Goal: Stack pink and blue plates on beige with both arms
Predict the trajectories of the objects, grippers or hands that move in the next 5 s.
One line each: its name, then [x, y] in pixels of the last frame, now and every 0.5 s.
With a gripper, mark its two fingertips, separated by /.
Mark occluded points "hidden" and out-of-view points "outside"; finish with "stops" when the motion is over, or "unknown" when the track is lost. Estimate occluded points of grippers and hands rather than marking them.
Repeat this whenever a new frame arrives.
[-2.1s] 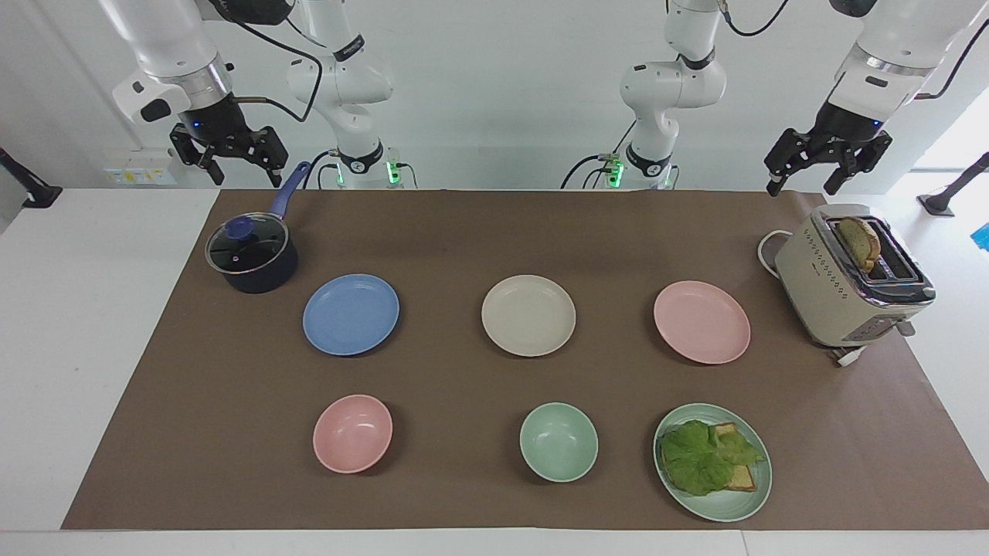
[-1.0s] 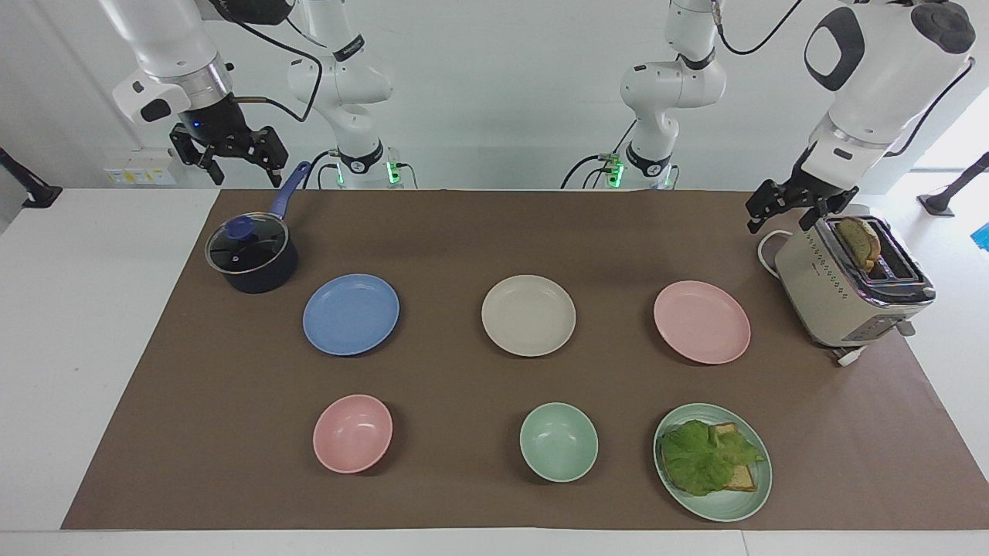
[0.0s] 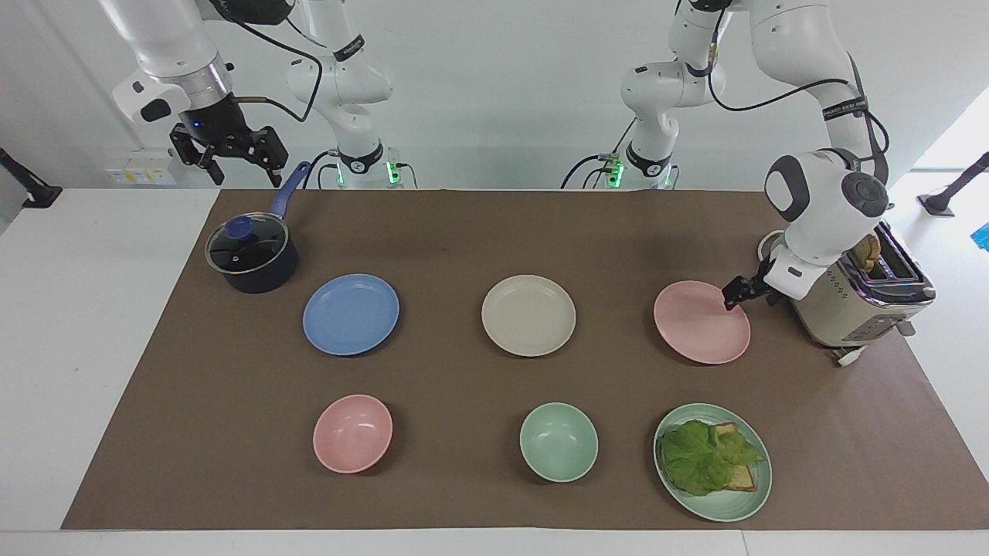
pink plate: [702, 321] [701, 321] [700, 321] [692, 318] [638, 301] [574, 301] [542, 304] [535, 308] stops
robot's left gripper: [730, 310]/[769, 305] [728, 314]/[759, 309] [735, 312]/[741, 311] [741, 292]/[744, 292] [680, 292]/[682, 292] [617, 293]/[619, 293] [583, 296]/[585, 296] [579, 300]/[582, 300] [566, 301]/[592, 301] [609, 306]/[648, 304] [704, 301]/[746, 299]
robot's right gripper: [222, 181]/[276, 183] [222, 181]/[276, 183] [222, 181]/[276, 183] [222, 181]/[276, 183] [222, 181]/[276, 183] [218, 180]/[272, 183] [219, 181]/[272, 184] [226, 203]/[279, 205] [246, 244]/[295, 245] [261, 281]/[306, 280] [270, 303]/[312, 303]

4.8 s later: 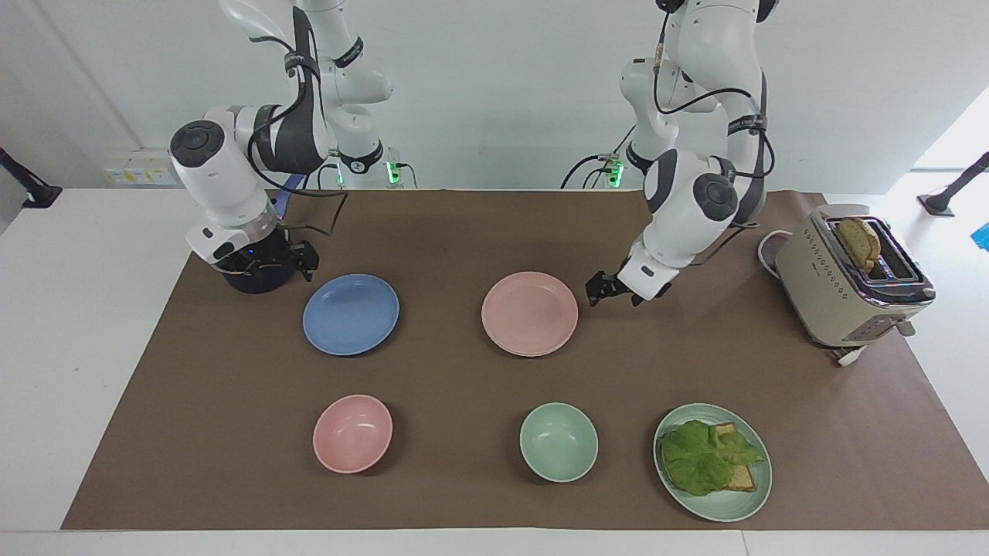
blue plate: [351, 314] [351, 314] [351, 314] [344, 303] [381, 291] [450, 287] [526, 300] [535, 308] stops
robot's left gripper: [678, 308]/[720, 305] [735, 273]/[780, 271] [752, 226]/[802, 225] [760, 217]/[811, 216] stops
robot's right gripper: [265, 296]/[308, 295] [279, 308]/[318, 309] [297, 310]/[311, 311] [297, 299]/[299, 299] [329, 277]/[331, 277] [410, 282]/[412, 282] [477, 299]/[479, 298] [488, 307]/[490, 307] [484, 310]/[486, 310] [476, 311]/[491, 309] [429, 321]/[472, 315]

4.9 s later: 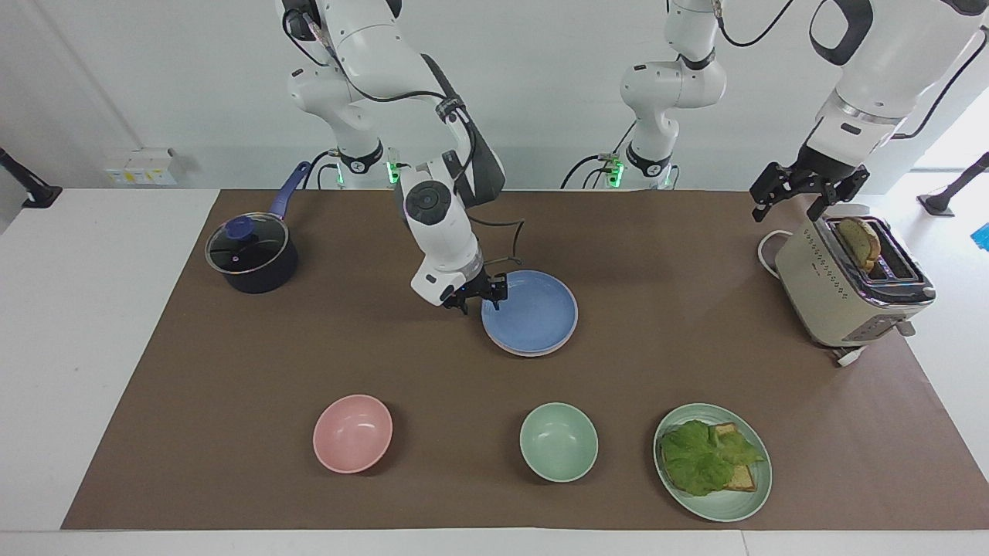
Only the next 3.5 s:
robot's right gripper: [440, 319]/[482, 313] [355, 308]/[403, 307] [263, 245]/[313, 250] [212, 195]/[264, 199] [209, 187]/[264, 190] [212, 190]/[268, 192] [220, 189]/[276, 191] [220, 187]/[276, 189]

